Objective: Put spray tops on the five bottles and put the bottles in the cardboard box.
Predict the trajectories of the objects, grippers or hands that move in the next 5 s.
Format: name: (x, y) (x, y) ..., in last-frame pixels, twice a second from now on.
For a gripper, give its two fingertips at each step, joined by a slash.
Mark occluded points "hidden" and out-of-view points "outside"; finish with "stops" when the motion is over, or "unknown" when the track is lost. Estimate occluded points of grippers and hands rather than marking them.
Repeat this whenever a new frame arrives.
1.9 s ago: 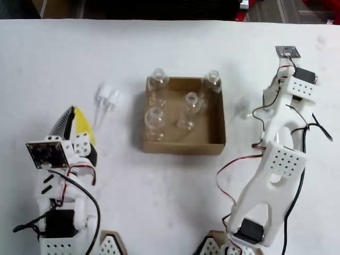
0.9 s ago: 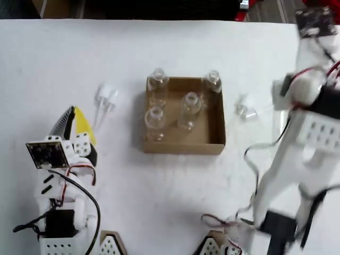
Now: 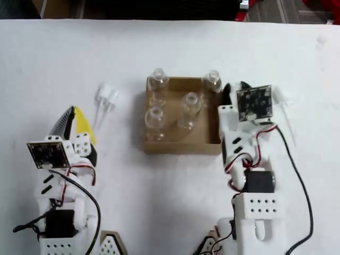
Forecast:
clear plastic bottle: (237, 101) (216, 103) (215, 105) (214, 111) (213, 116) (214, 120) (215, 125) (215, 128) (214, 130) stops
right gripper: (229, 83)/(242, 81) (207, 87)/(220, 84) (206, 89)/(219, 87) (205, 95)/(218, 93) (205, 102)/(217, 100) (207, 106)/(219, 104) (209, 111)/(221, 109) (211, 114)/(227, 111) (213, 116)/(232, 110) (224, 114)/(245, 111) (258, 130)/(278, 132)

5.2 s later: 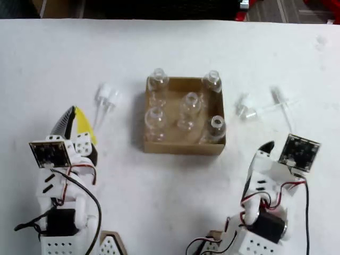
left gripper: (74, 106)/(76, 106) (73, 103)/(76, 103) (67, 115)/(70, 116) (64, 136)/(68, 137) (67, 145)/(71, 145) (66, 145)/(69, 145) (63, 145)/(67, 146) (63, 145)/(67, 146) (49, 134)/(53, 135) (54, 114)/(61, 116) (69, 96)/(79, 101)
right gripper: (274, 141)/(292, 146) (269, 146)/(275, 149) stops

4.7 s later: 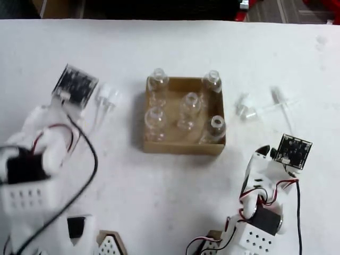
white spray top: (102, 99) (102, 99) (102, 99) (102, 99) (102, 99) (102, 99) hidden hidden (106, 65) (102, 33) (128, 11)
left gripper: (63, 106)/(72, 108) (73, 90)/(85, 95) (84, 76)/(97, 82) (92, 81)/(104, 85) (97, 88)/(109, 92) (100, 90)/(108, 93) (106, 78)/(113, 82) (117, 69)/(125, 72) (109, 62)/(119, 65) (97, 27)/(113, 26) (122, 4)/(139, 3)

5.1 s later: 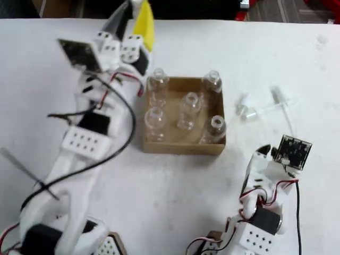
white spray top: (135, 7) (143, 12) (150, 17) (156, 25) (156, 39) (155, 52) (155, 59) (158, 65) (162, 72) (162, 74) (162, 75)
left gripper: (129, 0)/(146, 0) (137, 4)/(153, 4) (145, 8)/(159, 9) (151, 16)/(164, 16) (152, 30)/(163, 31) (151, 42)/(162, 44) (151, 48)/(162, 51) (155, 54)/(165, 56) (158, 58)/(175, 61) (138, 65)/(157, 65) (96, 72)/(115, 68)

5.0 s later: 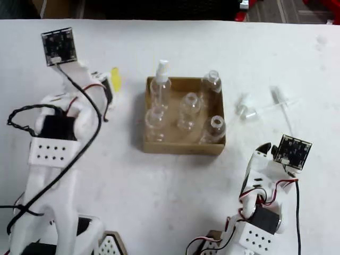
white spray top: (109, 105) (109, 105) (109, 105) (110, 105) (111, 105) hidden hidden hidden (110, 94) (129, 83) (148, 73)
left gripper: (96, 72)/(115, 68) (88, 85)/(105, 88) (104, 88)/(120, 92) (108, 92)/(120, 96) (112, 95)/(121, 99) (110, 82)/(118, 85) (114, 79)/(123, 82) (111, 84)/(122, 87) (106, 89)/(121, 93) (123, 76)/(139, 81) (141, 63)/(157, 69)

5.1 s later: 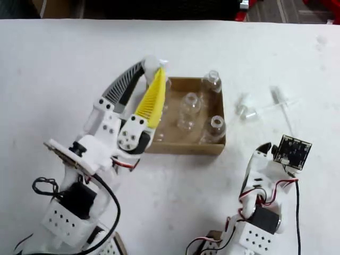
white spray top: (151, 71) (155, 66) (156, 76) (156, 92) (155, 105) (155, 107) (157, 114) stops
left gripper: (144, 60)/(161, 67) (149, 56)/(165, 61) (150, 66)/(165, 71) (151, 83)/(165, 88) (151, 96)/(164, 100) (151, 99)/(164, 103) (154, 103)/(174, 110) (146, 95)/(168, 103) (106, 98)/(129, 100) (88, 129)/(111, 128) (80, 152)/(104, 150)

